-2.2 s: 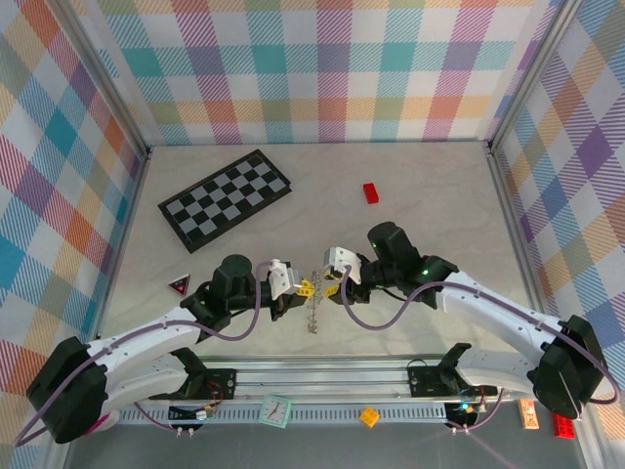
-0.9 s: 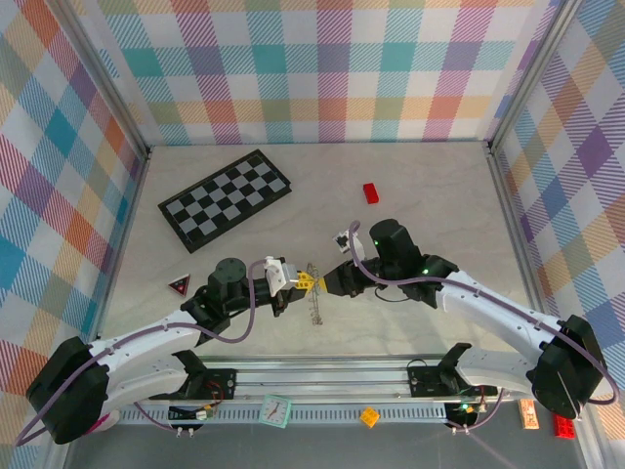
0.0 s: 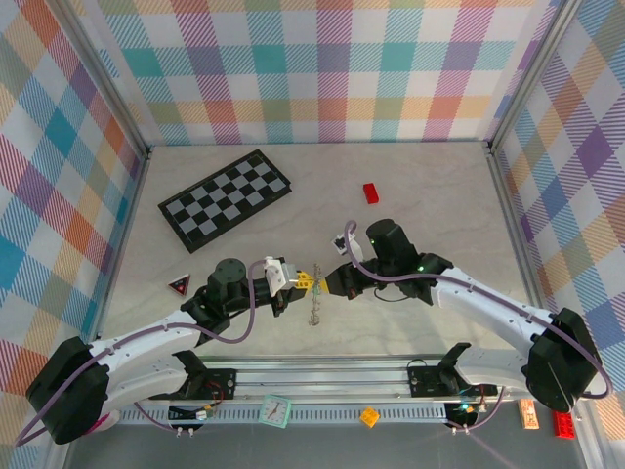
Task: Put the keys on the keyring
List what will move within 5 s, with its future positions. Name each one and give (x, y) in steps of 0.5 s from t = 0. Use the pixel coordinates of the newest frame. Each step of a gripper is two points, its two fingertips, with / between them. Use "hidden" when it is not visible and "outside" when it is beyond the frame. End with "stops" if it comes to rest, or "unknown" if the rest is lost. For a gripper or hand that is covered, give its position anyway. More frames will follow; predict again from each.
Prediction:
robot's right gripper: (322, 285)/(322, 285) (318, 290)/(322, 288) (329, 291)/(333, 277) (325, 285)/(326, 276) (322, 289)/(323, 283) (324, 284)/(324, 284) (321, 279)/(321, 279) (323, 284)/(323, 271) (323, 284)/(323, 271) (320, 283)/(319, 279) (322, 282)/(322, 282)

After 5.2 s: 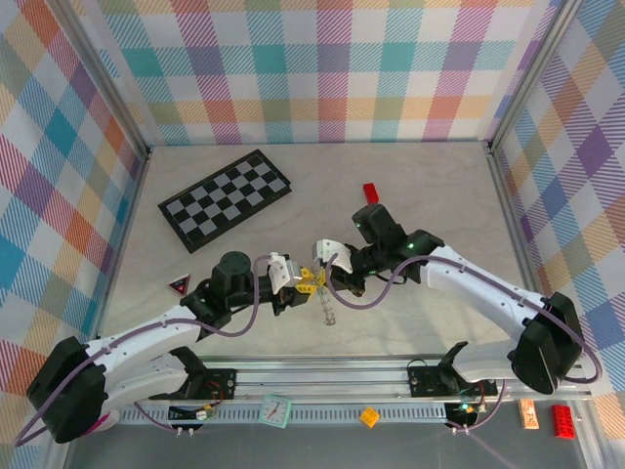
large metal keyring disc: (323, 293) (320, 297) (316, 300) (315, 302) (315, 302) (315, 302) (316, 300) (318, 301) (320, 298) (316, 300) (323, 301)
robot's right gripper: (319, 283)/(319, 283) (319, 288)/(319, 287) (327, 294)/(328, 282) (324, 290)/(324, 282) (324, 288)/(324, 288) (323, 293)/(324, 287) (322, 292)/(322, 283) (320, 288)/(320, 288) (323, 283)/(323, 283) (322, 288)/(322, 288) (326, 290)/(327, 278)

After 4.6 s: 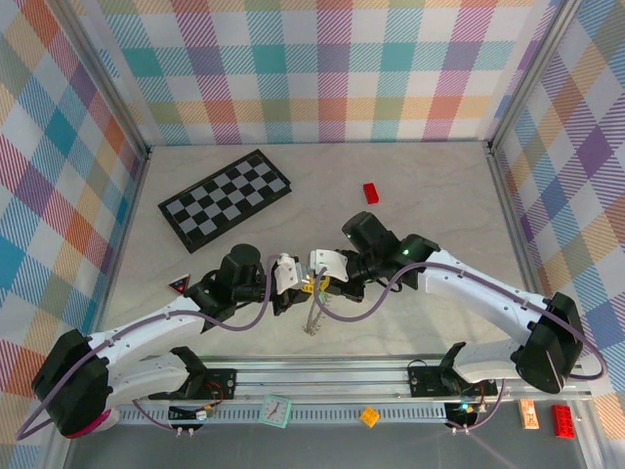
robot's right gripper: (322, 287)/(322, 287) (327, 290)/(328, 279) (322, 285)/(322, 284) (325, 285)/(325, 285) (324, 289)/(324, 289) (323, 289)/(322, 288) (327, 290)/(328, 278) (323, 286)/(323, 286) (324, 288)/(324, 288) (324, 288)/(324, 288) (329, 291)/(331, 278)

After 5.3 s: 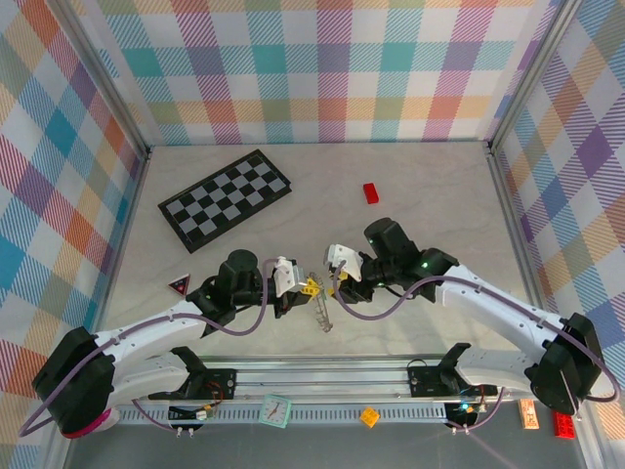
large metal keyring disc: (319, 301) (321, 300) (322, 299) (323, 298) (322, 296) (322, 296) (320, 298) (317, 300) (318, 299) (323, 298) (322, 288)
key with green tag: (322, 296) (323, 296) (324, 297) (325, 297) (324, 295) (323, 291) (322, 289) (321, 290) (324, 290) (328, 289) (327, 279)
robot's left gripper: (319, 290)/(319, 290) (319, 289)/(319, 289) (319, 289)/(319, 289) (318, 285)/(318, 285) (319, 282)/(319, 282) (319, 282)/(319, 282) (317, 281)/(317, 281) (317, 284)/(317, 284) (318, 285)/(318, 285) (318, 284)/(319, 287) (301, 258)/(309, 272)
robot's right gripper: (329, 292)/(331, 279) (327, 290)/(328, 287) (326, 291)/(326, 291) (330, 298)/(332, 285) (323, 301)/(326, 287) (321, 288)/(321, 287) (327, 283)/(327, 283) (330, 285)/(330, 285) (328, 290)/(328, 289) (328, 283)/(328, 283) (336, 273)/(337, 273)

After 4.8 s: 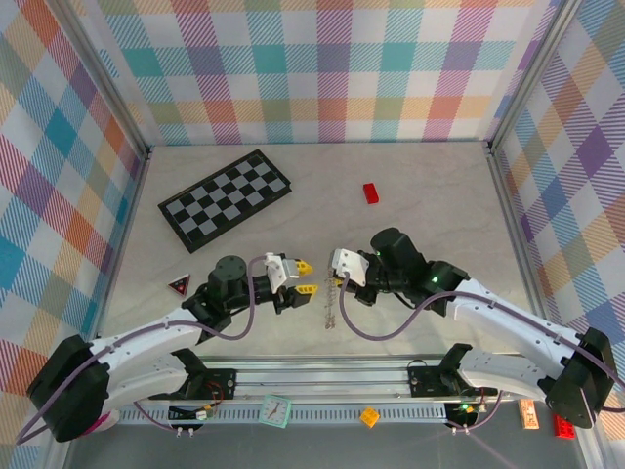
large metal keyring disc: (331, 295) (310, 278) (310, 267) (322, 268) (325, 270) (325, 270) (325, 270) (325, 270) (325, 270) (326, 269) (329, 266)
key with green tag: (334, 288) (316, 266) hidden hidden (368, 279) (368, 279) (368, 279) (368, 279) (368, 279) (368, 279) (363, 278)
robot's left gripper: (313, 271)/(318, 286) (268, 237)/(281, 247) (243, 233)/(260, 239) (245, 235)/(262, 240) (244, 236)/(262, 241) (249, 243)/(268, 249) (256, 245)/(273, 248) stops
robot's right gripper: (336, 279)/(336, 279) (315, 256)/(315, 255) (323, 248)/(323, 247) (362, 273)/(362, 273) (364, 267)/(370, 253) (350, 262)/(361, 257) (347, 252)/(354, 250) (350, 254)/(358, 254) (350, 254)/(354, 253) stops

